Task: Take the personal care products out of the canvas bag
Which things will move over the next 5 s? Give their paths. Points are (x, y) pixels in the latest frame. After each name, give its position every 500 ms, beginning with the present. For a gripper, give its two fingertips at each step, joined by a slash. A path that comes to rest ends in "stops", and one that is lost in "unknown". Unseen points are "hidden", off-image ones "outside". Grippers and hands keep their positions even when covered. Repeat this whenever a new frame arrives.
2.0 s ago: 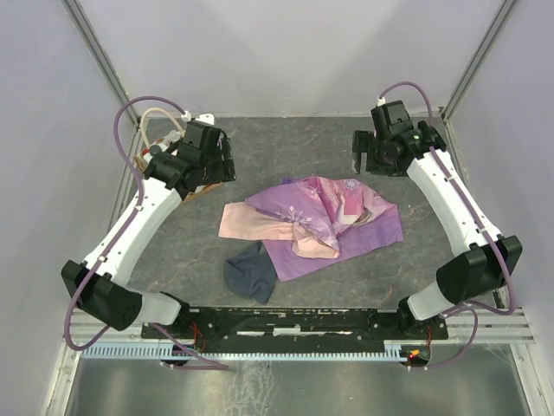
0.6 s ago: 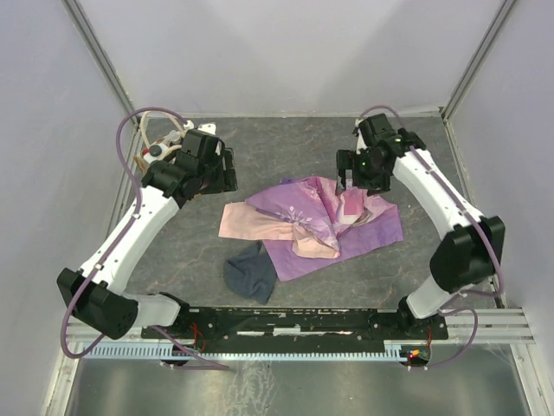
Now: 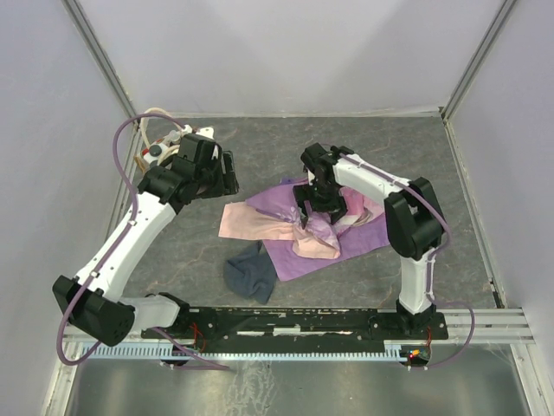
pink and purple cloth: (316, 224) (370, 220) (423, 222) (437, 227) stops
dark blue cloth: (252, 273) (252, 273) (252, 273) (252, 273) (252, 273) (247, 270) (228, 259) (203, 259) (197, 260) (193, 260) (184, 261)
robot's left gripper: (214, 189)/(237, 185) (219, 192)/(243, 187) (217, 190)/(241, 186) (234, 200)/(253, 197) (255, 275)/(274, 277) (243, 288)/(264, 289) (220, 273)/(243, 263) (179, 262)/(195, 242) (180, 236)/(196, 217) (213, 272)/(234, 256) (195, 267)/(214, 246)
robot's right gripper: (303, 227)/(330, 224) (320, 220)/(347, 220) (428, 215)/(454, 230) (391, 187)/(422, 195) (388, 196)/(419, 203) (389, 197)/(420, 203) (392, 221)/(421, 230) (398, 232)/(426, 244) (399, 231)/(427, 242) (400, 230)/(428, 241) (396, 229)/(423, 242)

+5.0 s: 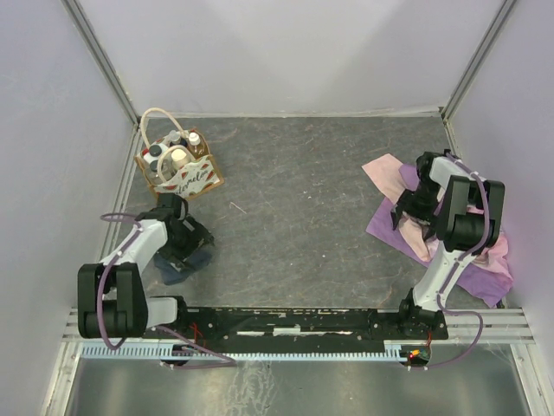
pink and purple cloth: (437, 227) (450, 226) (453, 222) stops
dark blue cloth: (183, 261) (156, 251) (152, 254) (153, 256) (148, 250) (138, 246) (132, 245) (129, 247) (123, 246) stops
watermelon-print canvas bag: (179, 169) (179, 169) (179, 169) (179, 169) (179, 169) (179, 169) (179, 169) (179, 169) (179, 169) (199, 176) (249, 197)
amber bottle with white cap: (197, 152) (197, 152) (197, 152) (197, 152) (197, 152) (197, 152) (197, 152) (197, 151) (196, 150) (218, 168) (274, 193)
orange bottle with blue top: (179, 147) (179, 147) (179, 147) (179, 147) (179, 147) (179, 147) (179, 147) (179, 147) (179, 147) (202, 159) (257, 182)
white bottle with dark cap: (158, 158) (158, 158) (158, 158) (158, 158) (158, 158) (158, 158) (158, 158) (158, 158) (158, 158) (180, 163) (232, 186)
clear square bottle with dark cap: (161, 173) (161, 173) (161, 173) (161, 173) (161, 173) (161, 173) (161, 173) (161, 173) (161, 173) (177, 178) (228, 202)
pale green bottle with cream cap: (181, 163) (181, 163) (181, 163) (181, 163) (181, 163) (181, 163) (181, 163) (181, 163) (181, 163) (200, 174) (254, 198)
robot's left gripper: (193, 267)/(212, 246) (151, 271)/(160, 244) (156, 247)/(166, 221) (181, 266)/(192, 241) (154, 264)/(162, 238) (134, 266)/(140, 240) (118, 249)/(122, 222) (145, 232)/(150, 208) (158, 233)/(164, 211) (157, 233)/(164, 210) (176, 222)/(185, 202)
robot's right gripper: (396, 229)/(423, 242) (423, 223)/(449, 235) (424, 206)/(450, 218) (393, 202)/(421, 210) (378, 203)/(406, 212) (314, 212)/(340, 211) (263, 187)/(285, 179) (215, 163)/(232, 156) (199, 161)/(204, 159) (225, 177)/(225, 177) (286, 208)/(286, 208)

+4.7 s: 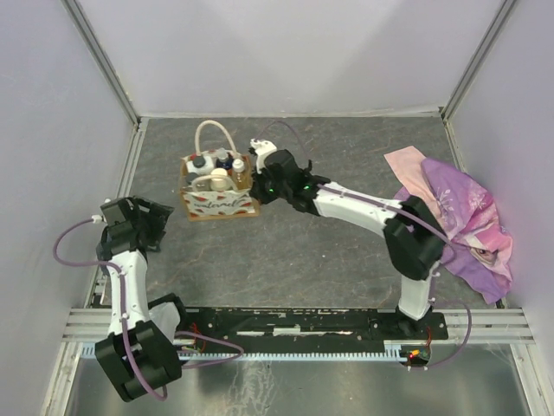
watermelon-print canvas bag: (219, 183) (276, 210) (283, 214) stops
amber bottle with white cap: (241, 179) (304, 204) (311, 208) (313, 209) (313, 209) (313, 209) (314, 208) (316, 196) (331, 181) (339, 193) (352, 191)
orange bottle with blue top: (225, 168) (286, 195) stops
white bottle with dark cap: (201, 171) (260, 200) (266, 203) stops
clear square bottle with dark cap: (197, 185) (257, 217) (263, 221) stops
pale green bottle with cream cap: (221, 183) (284, 211) (289, 214) stops
robot's left gripper: (164, 230)/(172, 208) (190, 215)/(201, 196) (232, 214)/(248, 199) (229, 216)/(246, 201) (229, 198)/(248, 184) (243, 204)/(245, 202) (245, 202)/(245, 202) (245, 203)/(245, 203) (245, 205)/(245, 205) (246, 207)/(247, 207) (247, 210)/(248, 209)
robot's right gripper: (252, 191)/(252, 191) (314, 216)/(314, 216) (313, 192)/(336, 182) (293, 196)/(311, 186) (299, 202)/(317, 194) (300, 205)/(319, 197) (305, 207)/(321, 199) (306, 188)/(323, 180) (336, 147)/(355, 144) (336, 182)/(353, 179) (347, 179)/(365, 177)

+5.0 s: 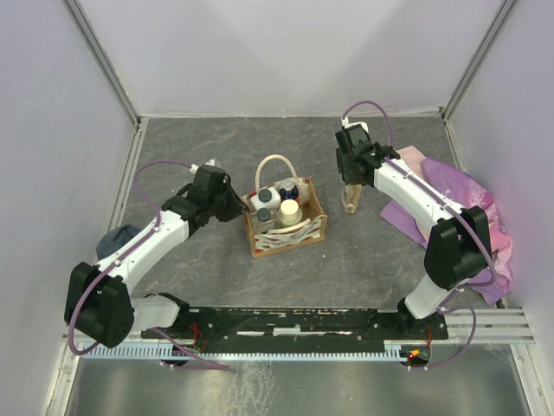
orange bottle with blue top: (288, 198) (288, 198) (288, 198) hidden hidden (299, 169) (314, 170) (327, 176) (327, 183) stops
robot's left gripper: (247, 210)/(248, 209) (247, 210)/(248, 209) (246, 211)/(248, 210) (247, 212)/(248, 211) (246, 214)/(248, 213) (246, 215)/(248, 213) (246, 216)/(248, 215) (245, 217)/(248, 215) (234, 199)/(238, 197) (237, 202)/(240, 201) (235, 210)/(238, 208)
robot's right gripper: (348, 179)/(365, 177) (330, 167)/(361, 158) (283, 183)/(306, 171) (280, 197)/(300, 186) (278, 198)/(294, 190) (287, 177)/(305, 168) (317, 136)/(337, 130) (318, 173)/(335, 169) (313, 160)/(339, 155) (267, 179)/(291, 165) (251, 212)/(274, 195)

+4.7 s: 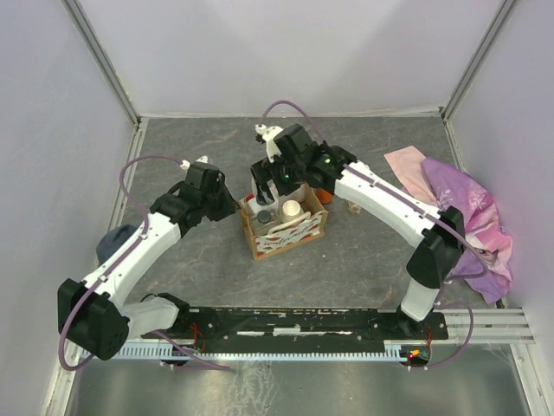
white bottle with dark cap: (264, 207) (264, 207) (267, 202) (284, 176) (315, 144) (322, 157) (320, 159) hidden (320, 159) stops
clear square bottle with dark cap: (266, 224) (266, 224) (266, 224) (267, 223) (269, 217) (269, 216) (269, 216) (269, 216) (269, 216) (269, 216) (266, 212)
robot's right gripper: (259, 198)/(282, 183) (251, 213)/(274, 196) (254, 210)/(274, 195) (275, 156)/(299, 143) (310, 111)/(337, 103) (310, 153)/(333, 147) (306, 139)/(335, 130) (257, 173)/(284, 158) (252, 216)/(277, 202) (252, 215)/(277, 202) (255, 207)/(280, 192)

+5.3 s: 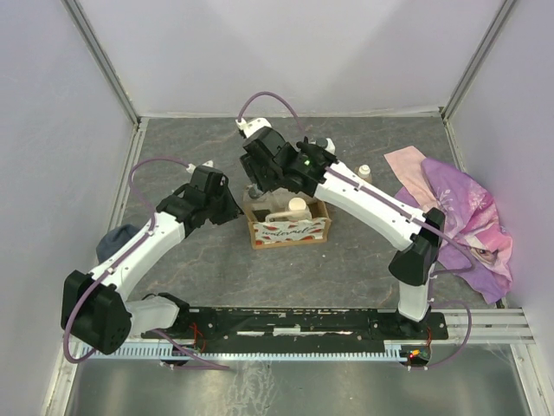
clear square bottle with dark cap: (261, 204) (269, 207) (272, 210) (271, 197) (314, 146) (338, 145) (352, 162) (356, 166) stops
robot's left gripper: (238, 214)/(242, 212) (237, 216)/(241, 214) (236, 217)/(240, 216) (236, 218)/(240, 216) (236, 218)/(240, 216) (235, 218)/(240, 216) (235, 220)/(240, 219) (235, 215)/(240, 213) (243, 200)/(247, 198) (247, 194)/(257, 190) (262, 205)/(263, 205)
robot's right gripper: (258, 183)/(276, 173) (256, 189)/(282, 175) (258, 206)/(283, 194) (260, 198)/(284, 186) (292, 123)/(322, 116) (343, 128)/(371, 126) (348, 154)/(374, 154) (344, 145)/(374, 145) (299, 153)/(329, 147) (284, 186)/(311, 180) (287, 210)/(308, 203)

